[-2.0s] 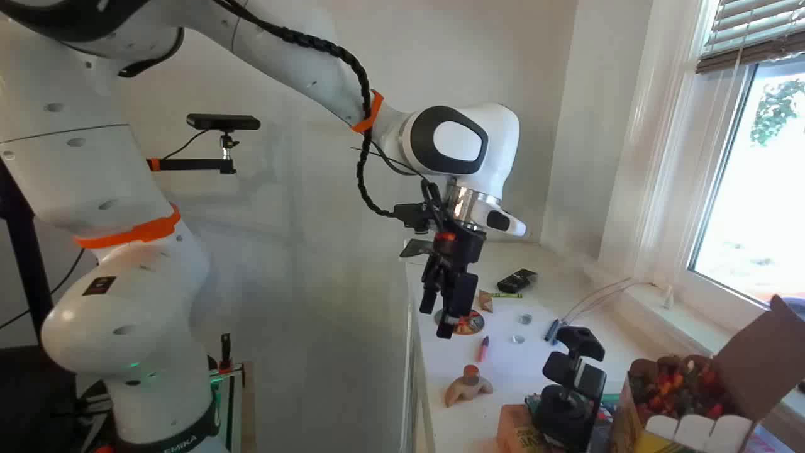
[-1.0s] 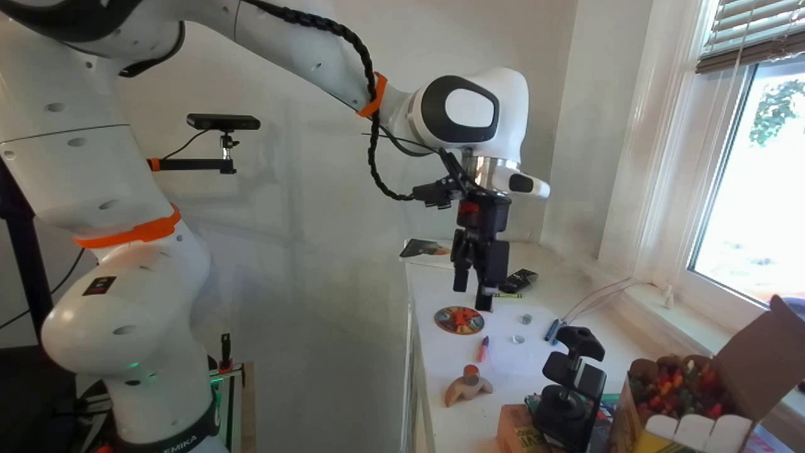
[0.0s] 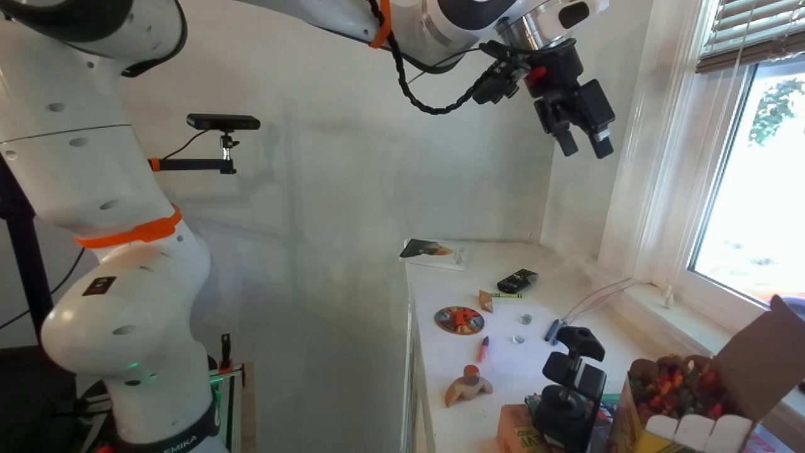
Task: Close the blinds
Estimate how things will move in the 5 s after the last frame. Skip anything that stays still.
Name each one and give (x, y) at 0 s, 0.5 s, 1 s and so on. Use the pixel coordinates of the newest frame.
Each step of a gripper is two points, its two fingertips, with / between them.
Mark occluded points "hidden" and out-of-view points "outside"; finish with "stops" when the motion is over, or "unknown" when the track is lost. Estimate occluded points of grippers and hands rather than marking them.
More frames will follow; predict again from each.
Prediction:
gripper: (608, 155)/(576, 154) (680, 87)/(630, 102) (716, 84)/(661, 99) (716, 82)/(661, 97) (718, 70)/(661, 88) (743, 67)/(681, 85) (747, 76)/(712, 84) (755, 80)/(724, 87) (748, 82)/(713, 89) (778, 72)/(736, 81) (771, 82)/(730, 89)

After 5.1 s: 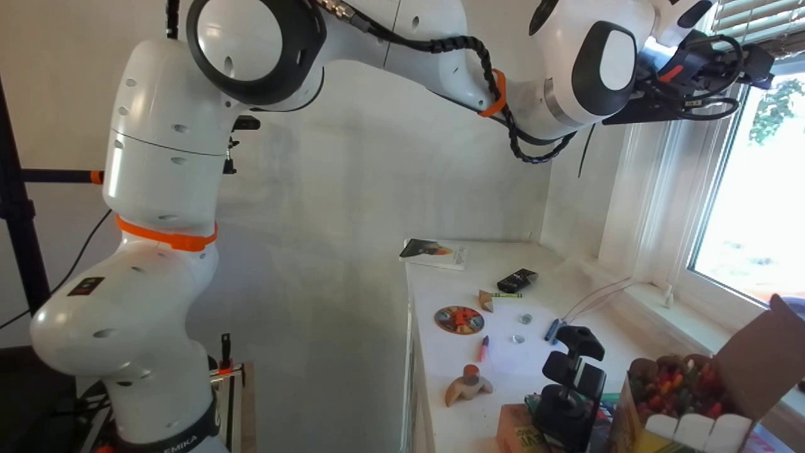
white slatted window blinds: (757, 30) (757, 30) (757, 30) (757, 30) (757, 30) (757, 30) (756, 34) (755, 40) (751, 66) (749, 90) (747, 110)
white pull cord with tassels: (707, 154) (710, 154) (717, 154) (710, 154) (702, 154) (728, 171) (755, 159) (769, 112) (771, 84) (744, 82) (707, 87)
gripper: (769, 83)/(728, 90) (755, 87)/(736, 90) (752, 86)/(751, 86) (743, 91)/(742, 92) (732, 89)/(731, 89) (761, 70)/(760, 71) outside outside outside outside outside

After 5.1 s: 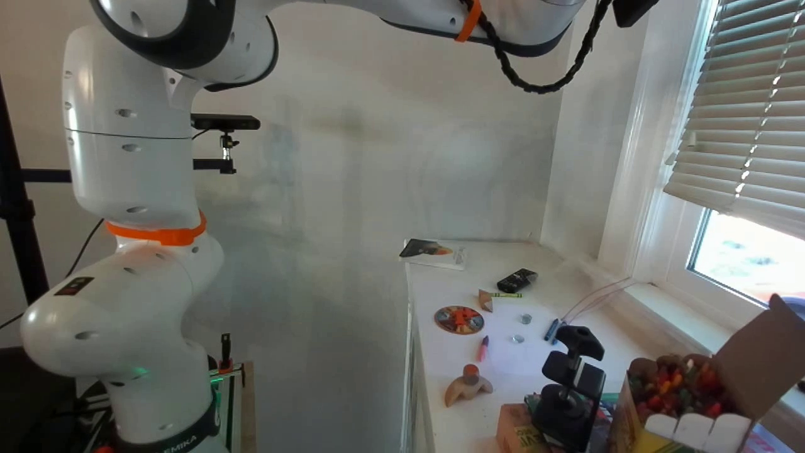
white pull cord with tassels: (702, 88) (762, 79) (756, 85) (749, 86) (733, 86) (719, 85) (742, 86) (726, 86) (730, 86) (735, 86) (723, 86)
gripper: outside (779, 5)/(704, 45) (751, 70)/(685, 89) (746, 79)/(682, 95) (741, 81)/(678, 96) (737, 92)/(675, 105) (739, 93)/(678, 104) (751, 87)/(689, 99) (742, 94)/(683, 103) (749, 88)/(689, 98) (756, 85)/(695, 95)

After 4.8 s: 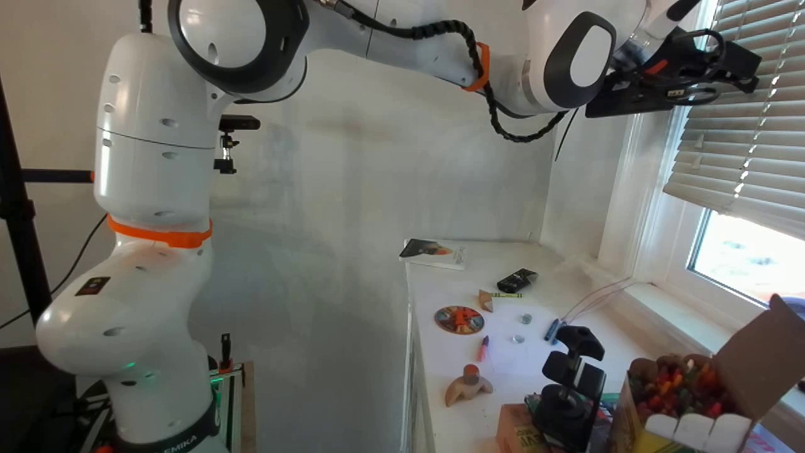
white slatted window blinds: (747, 113) (748, 113) (748, 113) (747, 113) (748, 113) (751, 113) (750, 113) (750, 113) (748, 111) (748, 103) (746, 131)
white pull cord with tassels: (717, 86) (732, 86) (741, 87) (724, 86) (736, 87) (740, 84) (760, 73) (780, 61) hidden hidden (770, 31)
gripper: (753, 87)/(692, 97) (766, 84)/(703, 94) (780, 83)/(715, 94) (763, 90)/(728, 95) (743, 94)/(741, 94) (745, 95)/(744, 96) (732, 94)/(731, 94) outside outside outside outside

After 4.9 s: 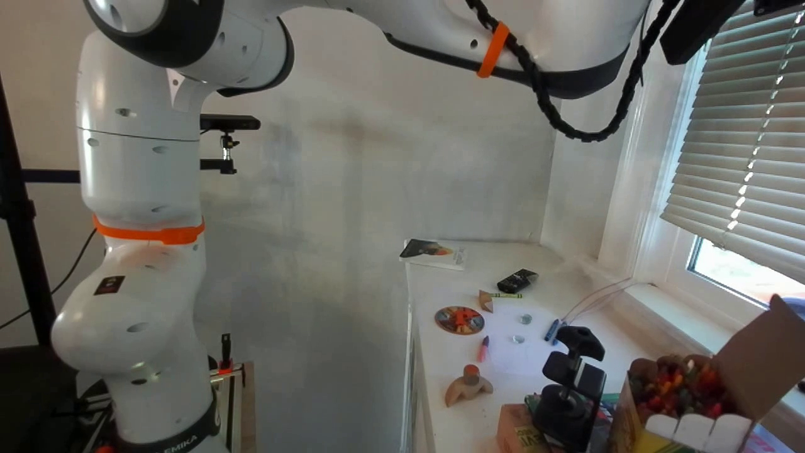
white slatted window blinds: (746, 131) (745, 131) (745, 131) (745, 131) (744, 130) (744, 130) (744, 139) (743, 148) stops

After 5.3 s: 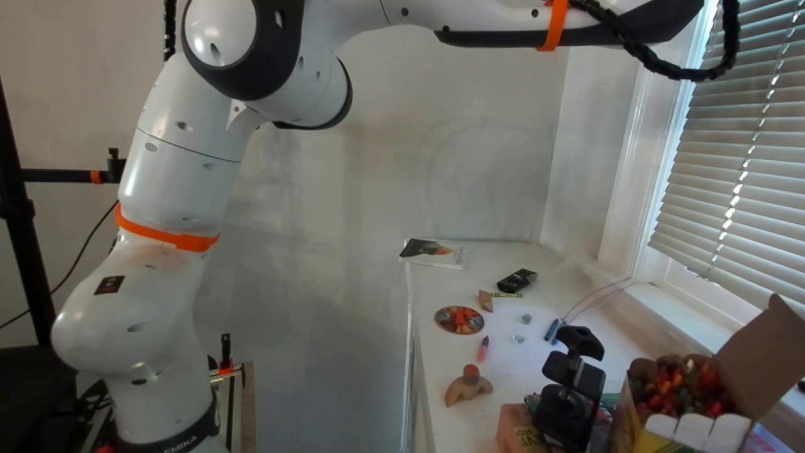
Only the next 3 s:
white pull cord with tassels: hidden hidden (722, 48) (732, 50) (748, 52) (732, 53) (743, 53)
gripper: outside outside outside outside/(729, 37) (705, 81)/(652, 87) (626, 132)/(590, 121) (595, 148)/(565, 133)

